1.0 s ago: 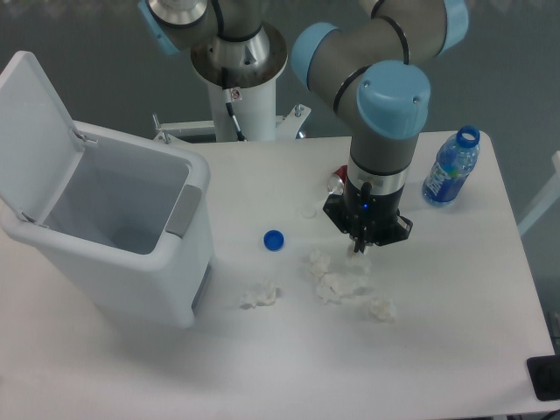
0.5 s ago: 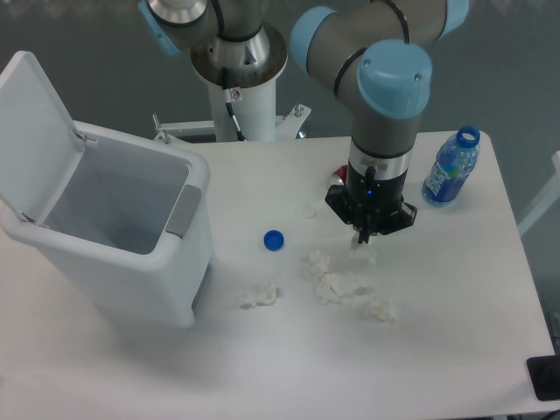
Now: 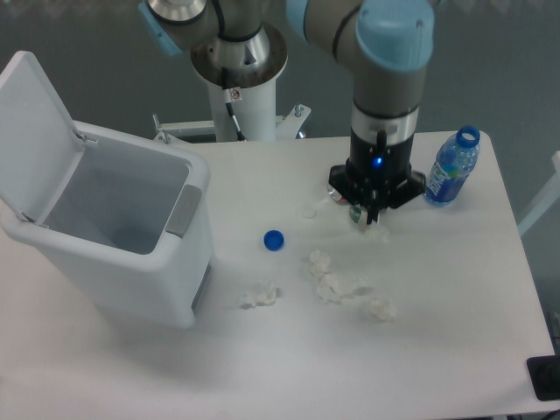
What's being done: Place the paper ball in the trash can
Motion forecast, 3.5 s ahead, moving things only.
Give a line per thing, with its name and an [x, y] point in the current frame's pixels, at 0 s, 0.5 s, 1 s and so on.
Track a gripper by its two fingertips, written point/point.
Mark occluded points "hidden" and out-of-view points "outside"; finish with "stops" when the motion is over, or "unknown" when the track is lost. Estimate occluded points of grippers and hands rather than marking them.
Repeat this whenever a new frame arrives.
crumpled white paper ball: [374, 231] [368, 182] [280, 173] [191, 164] [129, 173] [109, 182] hidden hidden
gripper: [367, 236]/[367, 236] [364, 193]/[364, 193] [297, 159]/[297, 159] [187, 169]/[187, 169] [117, 183]/[117, 183] [99, 196]/[89, 193] [119, 197]/[70, 184] [157, 190]/[88, 172]

